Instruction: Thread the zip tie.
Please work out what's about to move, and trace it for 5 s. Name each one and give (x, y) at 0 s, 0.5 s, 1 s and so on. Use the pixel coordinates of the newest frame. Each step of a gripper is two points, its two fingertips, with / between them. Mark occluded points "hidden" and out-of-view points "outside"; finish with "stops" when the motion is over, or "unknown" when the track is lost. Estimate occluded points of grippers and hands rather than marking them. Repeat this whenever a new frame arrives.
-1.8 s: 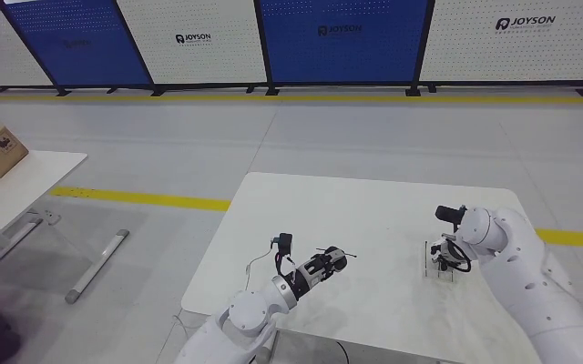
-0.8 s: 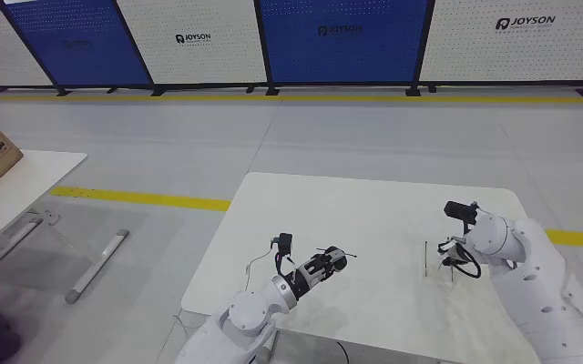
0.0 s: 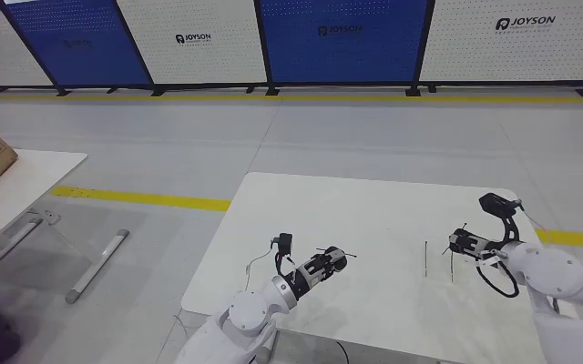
black zip tie: (455, 238) (427, 234) (400, 230) (385, 225) (384, 223) (384, 223) (383, 225) (376, 228) stops
robot's right gripper: (449, 238)/(449, 238) (409, 228)/(410, 228) (404, 231)/(404, 231) (379, 219)/(379, 219) (379, 219)/(379, 219) (379, 219)/(379, 219) (376, 222)/(377, 222) (370, 224)/(370, 224) stops

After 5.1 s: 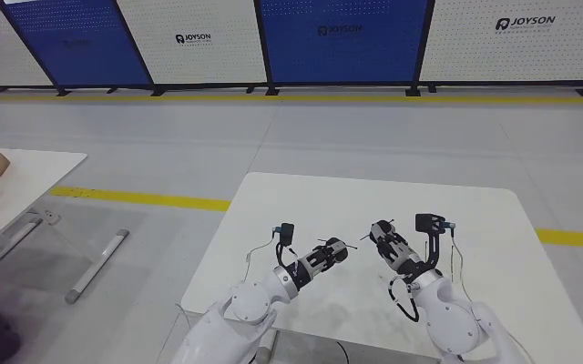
brown cardboard box: (3, 163) (3, 163) (3, 163) (2, 163) (1, 163) (1, 164) (1, 170) (1, 175) (2, 178) stops
robot's left gripper: (346, 241)/(346, 241) (346, 241)/(346, 241) (346, 241)/(346, 241) (346, 241)/(346, 241) (346, 241)/(346, 241) (342, 235)/(342, 235) (341, 237)/(341, 237) (341, 237)/(341, 237) (337, 231)/(337, 231) stops

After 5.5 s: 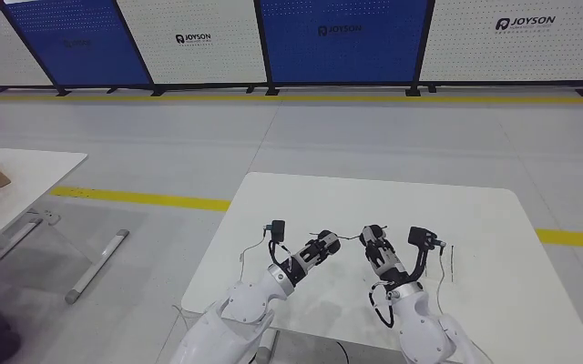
brown cardboard box: (3, 179) (3, 179) (3, 179) (3, 179) (3, 177) (4, 175) (5, 173) (5, 170) stops

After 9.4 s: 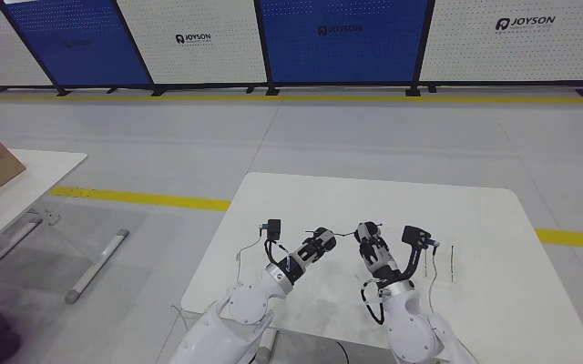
robot's right gripper: (359, 224)/(360, 224) (360, 224)/(360, 224) (353, 226)/(353, 226) (350, 225)/(350, 225) (351, 225)/(352, 225) (351, 227)/(351, 227) (353, 228)/(353, 228) (352, 229)/(353, 229) (357, 229)/(359, 231) (352, 232)/(362, 236) (353, 234)/(353, 234)

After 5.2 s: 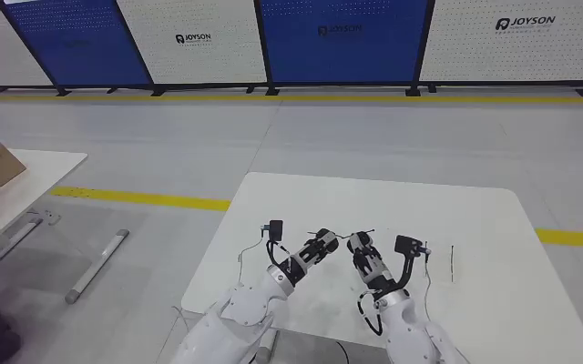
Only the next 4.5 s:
robot's right gripper: (351, 234)/(351, 234) (347, 235)/(348, 235) (352, 236)/(352, 236) (352, 237)/(352, 237) (352, 236)/(352, 236) (351, 236)/(351, 236) (351, 236)/(352, 236) (347, 237)/(348, 237) (347, 235)/(367, 238) (360, 234)/(360, 234)

